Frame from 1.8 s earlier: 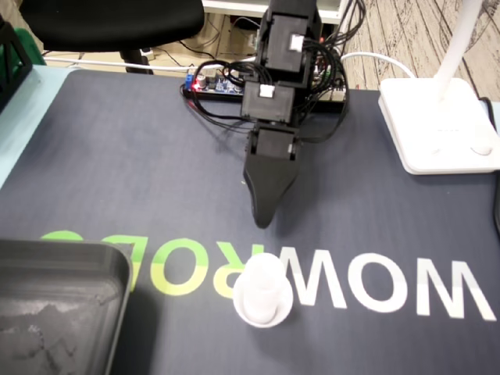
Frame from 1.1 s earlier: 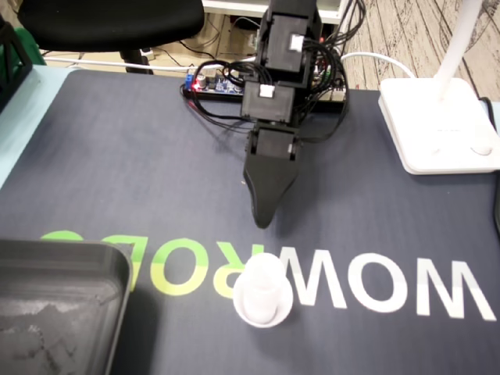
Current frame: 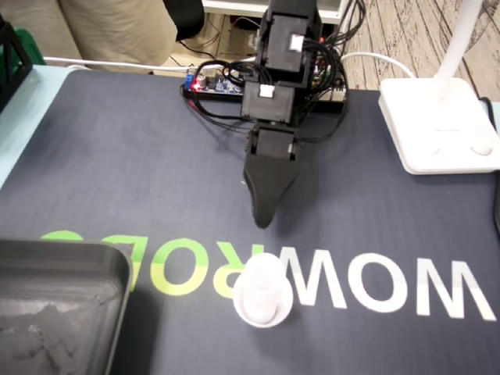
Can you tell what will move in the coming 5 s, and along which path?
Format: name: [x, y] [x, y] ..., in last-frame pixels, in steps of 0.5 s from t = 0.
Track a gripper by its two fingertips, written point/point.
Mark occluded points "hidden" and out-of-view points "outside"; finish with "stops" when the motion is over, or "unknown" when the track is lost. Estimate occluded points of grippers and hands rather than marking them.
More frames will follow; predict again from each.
black robot gripper: [262, 223]/[263, 227] [262, 223]/[263, 227] [262, 223]/[263, 227] [262, 223]/[263, 227] [262, 223]/[263, 227] [262, 223]/[263, 227] [262, 223]/[263, 227] [260, 223]/[261, 227] [260, 225]/[261, 228] [254, 219]/[281, 222] [247, 210]/[306, 212]

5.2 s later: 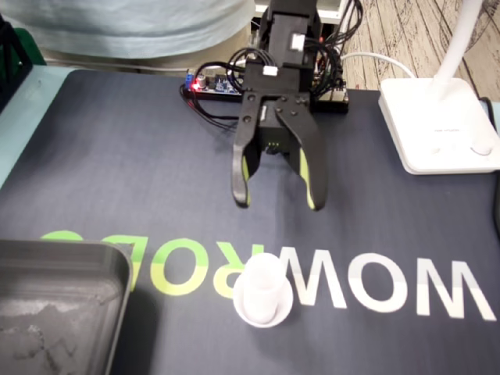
black robot gripper: [244, 206]/[316, 209] [240, 201]/[334, 204] [228, 216]/[309, 222] [217, 237]/[292, 246] [221, 270]/[297, 278] [230, 298]/[308, 306] [230, 310]/[305, 317] [230, 312]/[300, 319] [234, 314]/[291, 321] [239, 319]/[287, 325] [245, 324]/[282, 330]

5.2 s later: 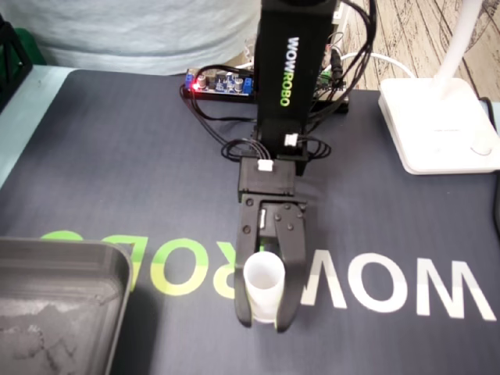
white plastic tube: [264, 287] [267, 287] [267, 271] [237, 237] [180, 213] hidden hidden hidden hidden hidden [22, 344]
black robot gripper: [247, 326]/[280, 331] [250, 327]/[285, 332] [248, 310]/[288, 315] [207, 274]/[251, 280] [131, 252]/[173, 258] outside outside outside outside outside outside

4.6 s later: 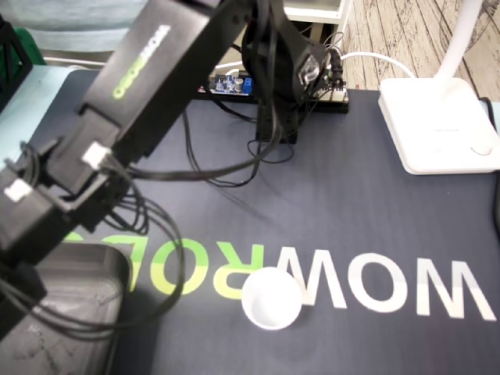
white plastic tube: hidden [22, 344] [253, 230] [286, 221] [287, 266] [280, 291] [280, 292] [279, 294] [276, 291] stops
black robot gripper: outside outside [226, 271]/[267, 276] [265, 264]/[306, 268] [263, 319]/[305, 325] [256, 342]/[295, 347] [259, 339]/[295, 343] [261, 335]/[299, 339] [268, 303]/[335, 308] [273, 250]/[354, 251] [260, 226]/[310, 225]

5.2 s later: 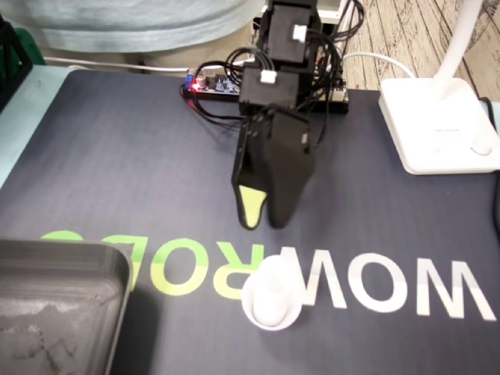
black robot gripper: [250, 228]/[277, 227] [257, 226]/[269, 228] [260, 225]/[265, 228] stops

